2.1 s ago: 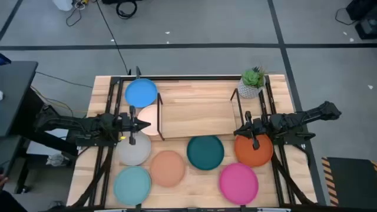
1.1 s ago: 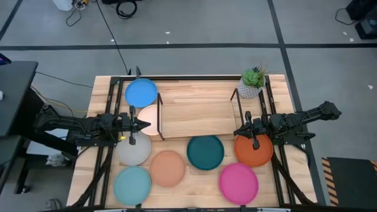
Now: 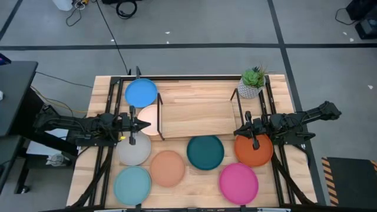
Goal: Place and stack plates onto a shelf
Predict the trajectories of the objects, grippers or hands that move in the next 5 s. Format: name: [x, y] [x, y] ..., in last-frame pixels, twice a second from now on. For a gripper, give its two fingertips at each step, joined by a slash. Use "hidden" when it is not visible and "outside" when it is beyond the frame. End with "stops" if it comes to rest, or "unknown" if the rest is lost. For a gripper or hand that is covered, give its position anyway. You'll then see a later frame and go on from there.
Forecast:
orange plate: [253, 148] [253, 148] [253, 148] [253, 148] [253, 148] [253, 148] [253, 148] [253, 148] [254, 147] [249, 146] [216, 139]
robot's left gripper: [151, 124]/[151, 124] [150, 122]/[150, 122] [146, 117]/[146, 117] [144, 115]/[144, 115] [149, 114]/[149, 118] stops
robot's right gripper: [233, 132]/[233, 132] [233, 130]/[233, 130] [238, 121]/[238, 121] [230, 136]/[230, 136] [239, 142]/[239, 142] [259, 165]/[259, 165] [267, 169]/[268, 165] [263, 167]/[263, 161] [264, 163]/[264, 162] [259, 168]/[259, 167] [226, 156]/[226, 156]

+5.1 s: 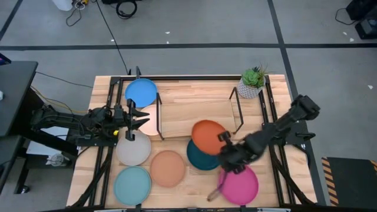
orange plate: [210, 137] [213, 115] [214, 112] [214, 113] [214, 113] [214, 113] [214, 113] [214, 113] [214, 113] hidden hidden
dark teal plate: [205, 152] [205, 152] [205, 152] [205, 152] [205, 152] [205, 152] [205, 155] [202, 150] [209, 123] [212, 117] [213, 117]
robot's right gripper: [223, 152]/[223, 152] [221, 131]/[221, 131] [221, 130]/[221, 128] [219, 150]/[217, 144] [217, 171]/[214, 166] [218, 172]/[215, 166] [217, 172]/[217, 172] [214, 172]/[214, 172] [216, 140]/[216, 139] [218, 129]/[218, 129] [217, 135]/[217, 135]

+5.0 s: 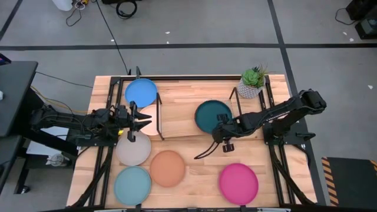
salmon plate: [167, 168] [167, 168] [167, 168] [167, 168] [167, 168] [168, 168] [175, 161] [185, 141] [182, 123] [179, 120] [178, 118]
robot's left gripper: [152, 117]/[152, 121] [152, 118]/[152, 122] [159, 145]/[158, 149] [170, 169]/[169, 174] [175, 182]/[177, 189] [173, 181]/[175, 187] [177, 185]/[177, 185] [188, 157]/[188, 157] [180, 134]/[180, 135] [179, 133]/[179, 133] [182, 131]/[182, 136]
robot's right gripper: [217, 135]/[217, 135] [215, 137]/[215, 134] [219, 141]/[219, 138] [220, 137]/[220, 134] [219, 117]/[219, 114] [216, 113]/[216, 110] [216, 115]/[216, 112] [218, 124]/[219, 121] [222, 131]/[223, 128] stops

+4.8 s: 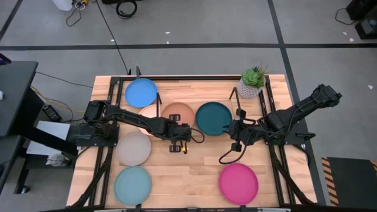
magenta plate: [239, 184] [239, 184] [238, 184] [238, 182] [237, 181] [227, 170] [223, 165] [220, 165] [217, 160] [214, 146] [214, 128]
robot's left gripper: [181, 133]/[181, 134] [188, 134]/[188, 141] [190, 151]/[189, 157] [190, 150]/[188, 156] [191, 150]/[188, 156] [193, 154]/[190, 159] [204, 158]/[198, 162] [208, 158]/[203, 161] [206, 161]/[205, 161] [201, 147]/[200, 148] [203, 124]/[202, 125]
robot's right gripper: [223, 131]/[223, 128] [218, 141]/[218, 138] [228, 161]/[227, 158] [236, 165]/[235, 159] [236, 162]/[236, 162] [230, 152]/[230, 152] [226, 147]/[226, 147] [221, 146]/[221, 146] [220, 146]/[220, 143] [228, 140]/[227, 137] [229, 142]/[229, 138]

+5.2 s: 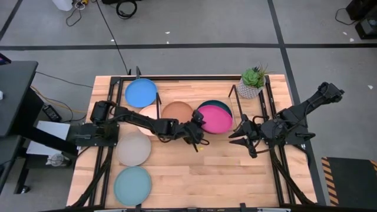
gray plate: [134, 148] [134, 148] [134, 148] [134, 148] [134, 148] [134, 148] [142, 147] [157, 144] [173, 141] [183, 120] [180, 115]
robot's left gripper: [205, 123]/[204, 126] [207, 129]/[204, 135] [202, 137]/[200, 144] [171, 158]/[171, 165] [154, 169]/[157, 176] [141, 157]/[146, 161] [143, 155]/[146, 159] [146, 160]/[146, 161] [172, 162]/[172, 162] [182, 137]/[182, 137] [180, 129]/[180, 130]
robot's right gripper: [229, 142]/[229, 138] [229, 143]/[229, 138] [228, 145]/[227, 141] [220, 148]/[219, 143] [215, 139]/[215, 135] [212, 135]/[211, 131] [211, 135]/[210, 131] [211, 135]/[211, 131] [212, 136]/[212, 132] [215, 137]/[214, 134] [217, 139]/[217, 135]

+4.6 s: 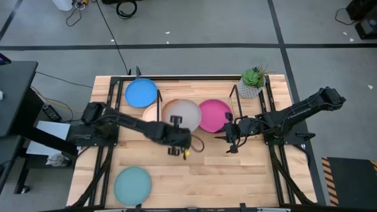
pale pink plate: [158, 118] [158, 118] [158, 118] [158, 118] [158, 118] [158, 118] [158, 118] [150, 120] [148, 135] [169, 141] [185, 128]
robot's left gripper: [182, 134]/[182, 135] [180, 128]/[180, 130] [183, 141]/[182, 147] [161, 146]/[162, 153] [152, 144]/[153, 148] [149, 134]/[150, 136] [149, 127]/[149, 132] [148, 131]/[148, 131] [149, 152]/[149, 152] [161, 167]/[161, 168] [184, 142]/[184, 142]

